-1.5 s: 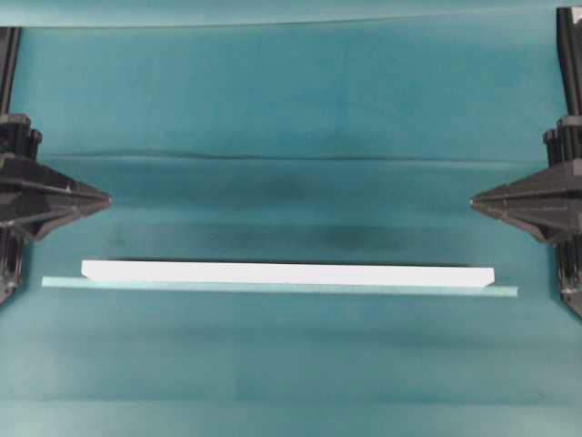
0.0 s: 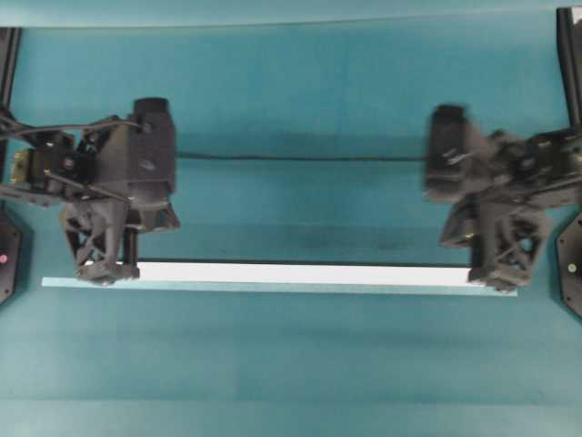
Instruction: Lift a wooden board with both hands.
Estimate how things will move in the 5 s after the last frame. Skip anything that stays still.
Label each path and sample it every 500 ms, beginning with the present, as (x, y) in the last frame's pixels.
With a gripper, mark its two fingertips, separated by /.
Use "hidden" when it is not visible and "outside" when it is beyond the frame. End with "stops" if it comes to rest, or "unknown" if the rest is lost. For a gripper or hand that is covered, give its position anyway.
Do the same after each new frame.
left gripper: (150, 231)/(150, 180) (159, 240)/(159, 189) (167, 249)/(167, 198) (171, 261)/(171, 212) (174, 270)/(174, 222) (172, 277)/(172, 231) (170, 287)/(171, 241) (170, 288)/(170, 243) (170, 289)/(170, 252) (169, 278)/(169, 262) (168, 271)/(168, 254)
right gripper: (460, 240)/(460, 186) (448, 245)/(448, 191) (436, 249)/(436, 196) (425, 267)/(425, 217) (416, 286)/(416, 239) (410, 293)/(410, 249) (409, 294)/(409, 250) (407, 296)/(407, 252) (407, 295)/(407, 257) (407, 283)/(407, 267) (410, 279)/(410, 262)

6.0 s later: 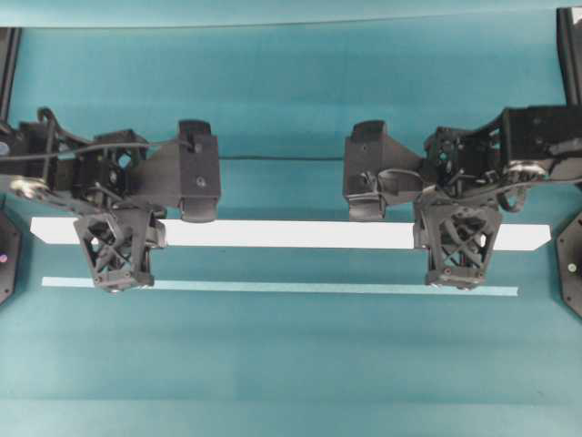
long white board: (290, 234) (290, 217) (290, 201) (290, 185) (290, 168) (292, 164) (299, 194) (298, 223) (294, 236) (289, 248) (286, 258)
left gripper: (143, 242)/(143, 221) (130, 228)/(130, 204) (117, 213)/(117, 187) (104, 199)/(104, 170) (92, 185)/(92, 154) (93, 181)/(93, 150) (127, 204)/(127, 177) (155, 232)/(155, 212) (160, 245)/(159, 226) (164, 258)/(164, 240) (166, 268)/(165, 250)
right gripper: (436, 246)/(436, 225) (449, 231)/(449, 207) (463, 215)/(463, 189) (477, 200)/(477, 171) (488, 182)/(488, 151) (491, 177)/(491, 146) (473, 209)/(473, 182) (444, 235)/(444, 214) (427, 246)/(427, 226) (410, 256)/(410, 238) (401, 266)/(401, 249)

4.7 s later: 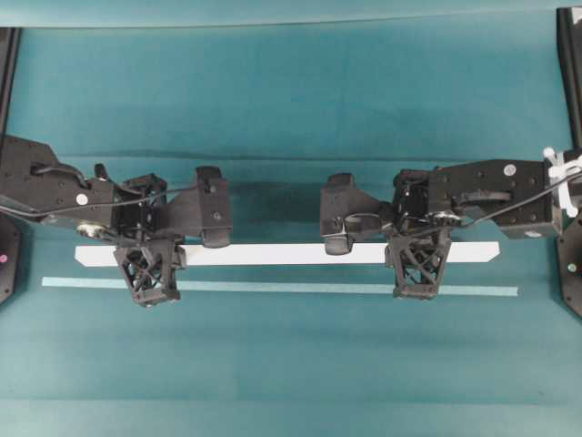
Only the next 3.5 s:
long white board: (287, 254) (285, 262) (283, 270) stops
left gripper: (166, 264)/(166, 247) (165, 270)/(165, 254) (165, 277)/(164, 260) (167, 279)/(166, 263) (168, 281)/(167, 265) (166, 280)/(166, 264) (164, 279)/(164, 259) (162, 286)/(162, 249)
right gripper: (402, 261)/(402, 244) (400, 269)/(400, 252) (398, 277)/(398, 260) (399, 277)/(399, 262) (399, 278)/(399, 262) (398, 278)/(398, 262) (401, 284)/(402, 255) (402, 291)/(405, 248)

